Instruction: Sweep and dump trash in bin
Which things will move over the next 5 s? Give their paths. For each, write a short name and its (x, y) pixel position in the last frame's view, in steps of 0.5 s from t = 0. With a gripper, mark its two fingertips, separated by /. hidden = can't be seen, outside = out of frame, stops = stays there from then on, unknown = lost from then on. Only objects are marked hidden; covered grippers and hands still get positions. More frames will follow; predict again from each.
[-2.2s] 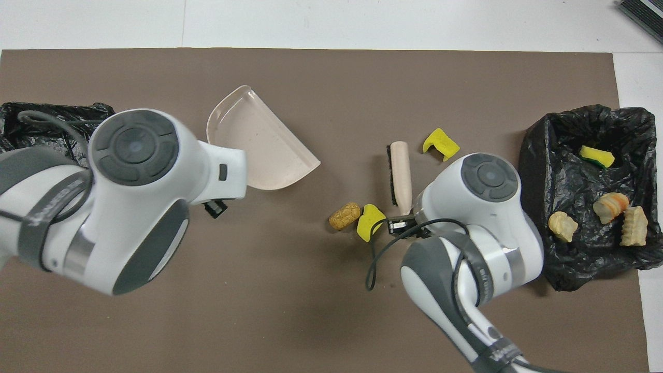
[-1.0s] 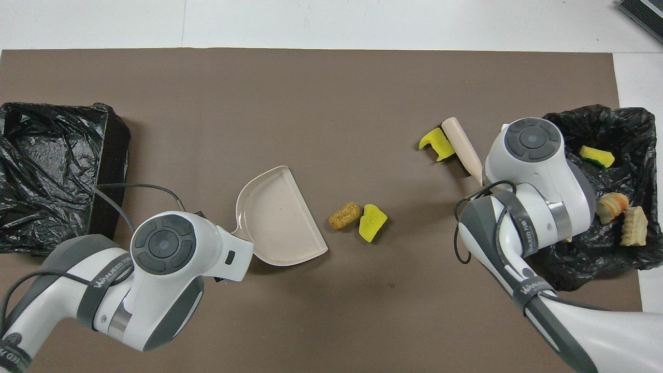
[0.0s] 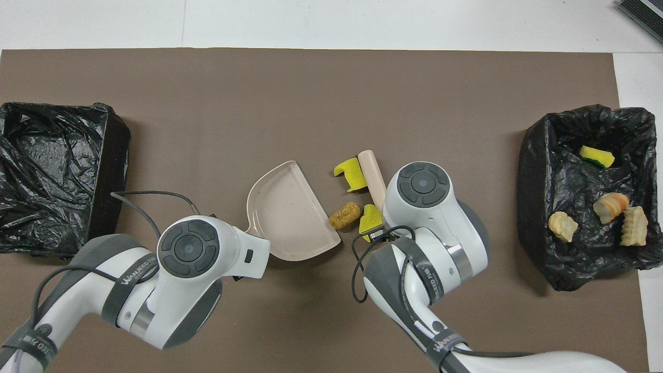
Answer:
beige dustpan: (284, 217) (286, 215) (285, 209) (285, 207) (284, 207) (284, 207) (281, 205) (278, 200) (267, 176) (257, 183) (231, 177)
beige hand brush: (383, 207) (332, 218) (328, 218) (390, 210) (384, 223) (345, 227) (331, 227) (351, 210) (366, 184) (361, 173) (340, 168)
brown nugget: (345, 216) (308, 232) (308, 230) (308, 227) (308, 227) (289, 227) (269, 212) (262, 205) (250, 183) (240, 188) (217, 177)
yellow sponge piece: (372, 222) (340, 222) hidden (342, 213) (342, 213) (318, 211) (286, 192) (274, 185) (261, 161) (252, 168) (234, 162)
notched yellow-green sponge piece: (351, 173) (308, 177) (300, 177) (307, 173) (308, 173) (307, 172) (298, 162) (292, 157) (282, 128) (276, 114) (276, 113)
robot's left gripper: (234, 251)/(227, 240) (238, 250)/(231, 239) (240, 248)/(232, 238) (241, 248)/(233, 237) (241, 248)/(233, 237) (241, 248)/(233, 237) (241, 248)/(233, 238) (243, 247)/(233, 238) (237, 225)/(225, 217) (221, 239)/(210, 231) (180, 214)/(173, 202)
robot's right gripper: (402, 232)/(392, 236) (346, 248)/(335, 250) (339, 251)/(328, 253) (403, 241)/(392, 242) (400, 250)/(390, 252) (354, 257)/(343, 259) (334, 260)/(323, 263) (365, 247)/(354, 249) (392, 207)/(381, 211) (376, 199)/(366, 203) (363, 195)/(353, 199)

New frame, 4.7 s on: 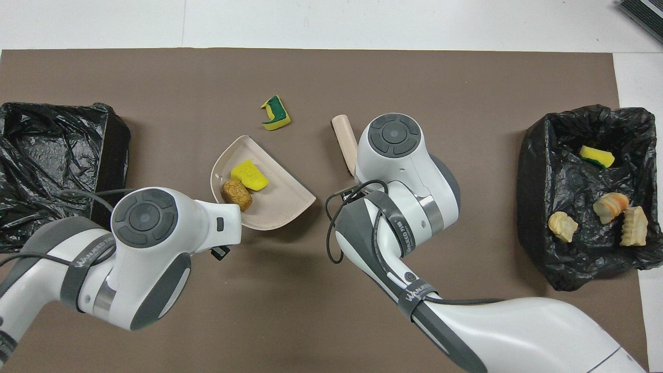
beige dustpan: (254, 191) (220, 170) (217, 154) (217, 146) (219, 148) (215, 141) (204, 113) (162, 79) (107, 60) (48, 99) (21, 170)
beige hand brush: (357, 172) (332, 166) (315, 148) (302, 152) (287, 173) (294, 188) (313, 196) (319, 233) (319, 273) (315, 289) (315, 289)
brown nugget: (237, 195) (208, 168) (205, 152) (206, 145) (207, 147) (204, 142) (193, 119) (153, 93) (101, 82) (37, 121) (1, 195)
yellow sponge piece: (250, 175) (227, 156) (224, 140) (225, 133) (226, 138) (224, 135) (210, 106) (167, 72) (113, 54) (51, 96) (12, 170)
notched yellow-green sponge piece: (276, 113) (276, 113) (275, 113) (267, 118) (252, 130) (246, 124) (233, 89) (183, 49) (122, 26) (60, 68) (30, 144)
robot's left gripper: (212, 237)/(202, 228) (165, 201)/(159, 189) (162, 179)/(156, 167) (166, 176)/(160, 164) (167, 176)/(161, 165) (172, 176)/(163, 166) (174, 161)/(163, 154) (142, 127)/(127, 122) (97, 131)/(81, 129) (13, 172)/outside outside
robot's right gripper: (375, 198)/(365, 201) (352, 190)/(343, 195) (334, 168)/(325, 172) (324, 176)/(315, 181) (303, 199)/(294, 204) (319, 220)/(309, 225) (333, 228)/(322, 230) (340, 252)/(329, 253) (328, 307)/(317, 308) (332, 321)/(309, 323) (350, 283)/(307, 285)

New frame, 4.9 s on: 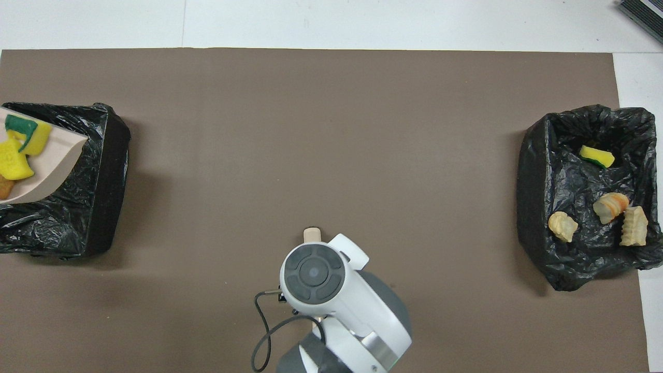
beige dustpan: (21, 162) (23, 210) (10, 223) (5, 217) (6, 209) (41, 163) (127, 136) (227, 123) (306, 129) (324, 138) (322, 144)
brown nugget: (1, 187) (1, 233) hidden (53, 207) (51, 214) (48, 217) (48, 218) hidden (48, 218) stops
yellow sponge piece: (11, 161) (16, 211) (19, 217) (66, 198) (62, 200) (62, 200) (62, 200) hidden (62, 200) stops
notched yellow-green sponge piece: (28, 134) (41, 190) (42, 200) (70, 183) (70, 183) hidden (70, 183) hidden (70, 183) stops
robot's left gripper: outside outside outside outside outside outside (94, 194)/(76, 190) (234, 183)/(218, 183) (313, 174)/(299, 175) (330, 184)/(316, 184) (327, 189)/(315, 189)
robot's right gripper: (343, 294)/(301, 296) (404, 222)/(358, 227) (494, 163)/(446, 176) (581, 145)/(528, 157) (614, 161)/(558, 164) (608, 171)/(552, 173) stops

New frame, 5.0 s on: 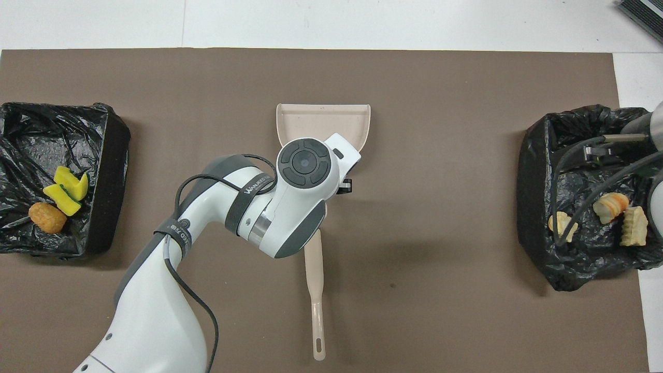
robot's left gripper: (327, 189)/(315, 190) (318, 172)/(281, 175) (271, 156)/(229, 164) (179, 169)/(130, 172) (89, 176)/(36, 177) (49, 175)/outside (41, 193)/outside (49, 198)/outside stops

